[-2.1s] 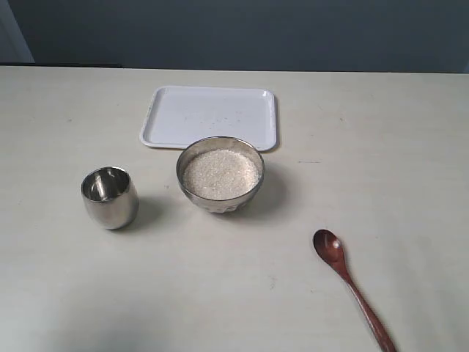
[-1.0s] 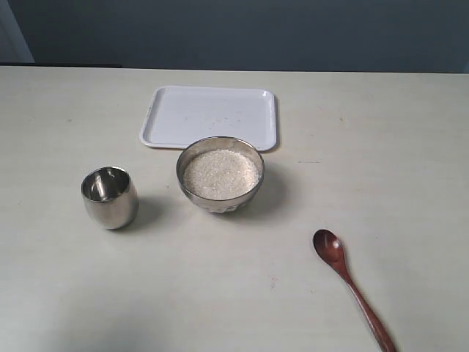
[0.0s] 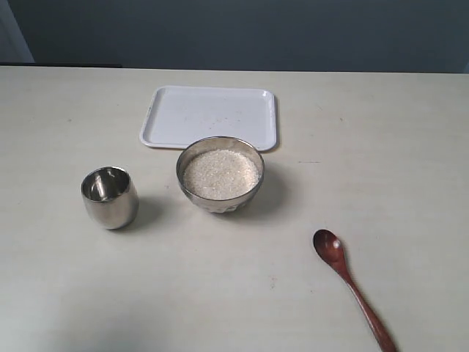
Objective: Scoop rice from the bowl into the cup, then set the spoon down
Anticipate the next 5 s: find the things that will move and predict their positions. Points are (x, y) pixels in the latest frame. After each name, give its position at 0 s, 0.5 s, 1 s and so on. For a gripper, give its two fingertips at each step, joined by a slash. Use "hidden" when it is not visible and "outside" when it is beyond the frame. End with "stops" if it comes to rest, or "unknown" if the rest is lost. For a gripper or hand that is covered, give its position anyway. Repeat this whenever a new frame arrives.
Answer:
dark red wooden spoon: (354, 292) (354, 292) (354, 292) (354, 292) (354, 292) (355, 291) (356, 272) (376, 230) (358, 224) (366, 215) (346, 147)
robot's right gripper: outside outside (421, 277)/(422, 276) (376, 322)/(410, 314) (352, 337)/(382, 323) (365, 339)/(381, 331) (367, 312)/(379, 304) (402, 252)/(412, 241) (403, 252)/(411, 239) (375, 274)/(385, 263) (405, 174)/(414, 162)

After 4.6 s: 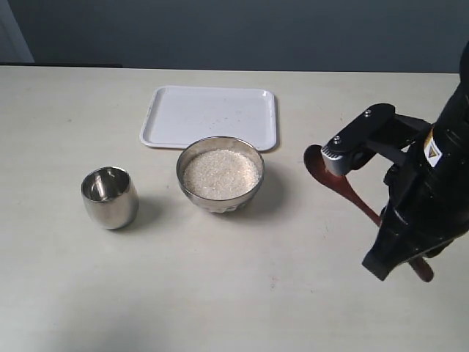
dark red wooden spoon: (369, 213) (340, 130) (311, 48) hidden (214, 83) (194, 104) (161, 90) (111, 132) (130, 125) (126, 104) (151, 112)
robot's right gripper: (394, 260)/(403, 249) (394, 168)/(403, 156) (375, 85)/(386, 72) (299, 67)/(312, 56) (208, 152)/(221, 143) (198, 144)/(209, 148) (141, 116)/(148, 131) (49, 168)/(61, 182) (107, 176)/(120, 180) (86, 116)/(98, 129) (83, 127)/(95, 133)

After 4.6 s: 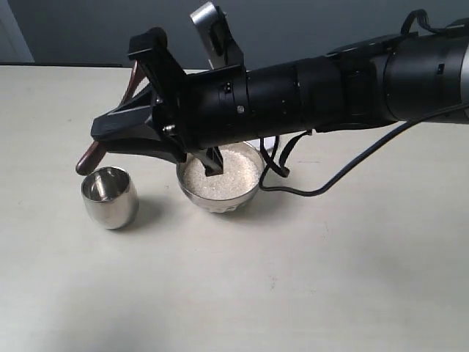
dark red wooden spoon: (120, 105) (159, 114) (197, 124) (235, 133) (288, 227) (297, 171) (322, 87) (306, 52) (275, 75) (306, 170) hidden
robot's right gripper: (87, 123)/(98, 136) (85, 127)/(97, 132) (136, 213)/(148, 212) (250, 190)/(259, 181) (305, 286)/(311, 274) (338, 163)/(349, 154) (366, 100)/(376, 88) (321, 51)/(335, 44) (288, 141)/(297, 130) (331, 212)/(334, 198) (379, 137)/(380, 123)

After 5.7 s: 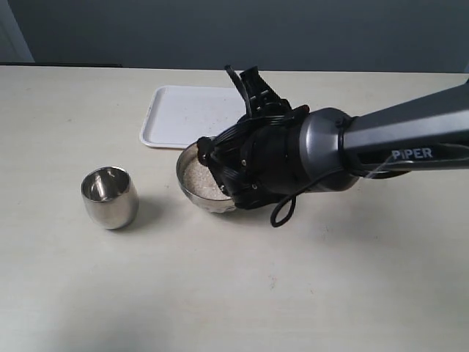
dark red wooden spoon: hidden hidden (252, 129) (256, 119) (257, 118) (255, 123) (257, 122) (244, 138) (238, 145) (240, 151) (246, 151)
robot's right gripper: (288, 124)/(283, 113) (280, 112)/(276, 101) (282, 118)/(275, 108) (291, 109)/(284, 99) (281, 100)/(274, 90) (280, 107)/(271, 99) (280, 97)/(271, 90) (263, 111)/(254, 105) (258, 126)/(249, 119) (260, 128)/(251, 120) (278, 115)/(270, 106)

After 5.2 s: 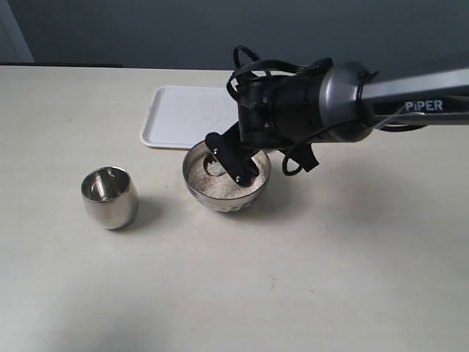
dark red wooden spoon: (249, 150) (212, 120) (209, 132) (216, 137) (192, 130) (157, 122) (147, 134) (142, 140) (136, 141) (140, 138) (142, 139)
robot's right gripper: (283, 124)/(276, 115) (244, 103)/(240, 91) (255, 136)/(250, 125) (257, 137)/(252, 127) (227, 127)/(222, 116) (189, 110)/(183, 99) (176, 124)/(170, 113) (161, 133)/(155, 123) (160, 125)/(154, 115) (161, 116)/(156, 105) (170, 129)/(166, 118)

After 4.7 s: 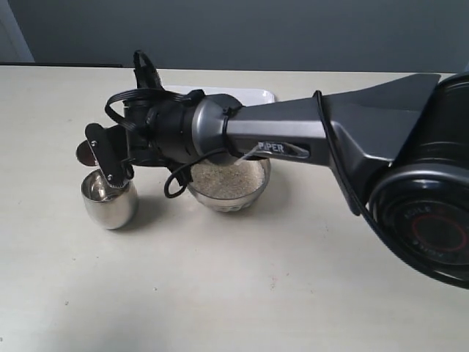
dark red wooden spoon: (142, 139) (142, 140) (146, 147) (149, 148) (144, 131) (183, 99) (205, 31) (219, 59) (229, 82) (227, 92) (222, 93)
robot's right gripper: (167, 125)/(163, 115) (169, 128)/(165, 118) (174, 135)/(170, 124) (179, 135)/(175, 125) (176, 121)/(173, 110) (211, 112)/(211, 100) (236, 62)/(240, 52) (231, 86)/(235, 79) (247, 108)/(250, 101) (243, 124)/(246, 118) (240, 118)/(243, 111)

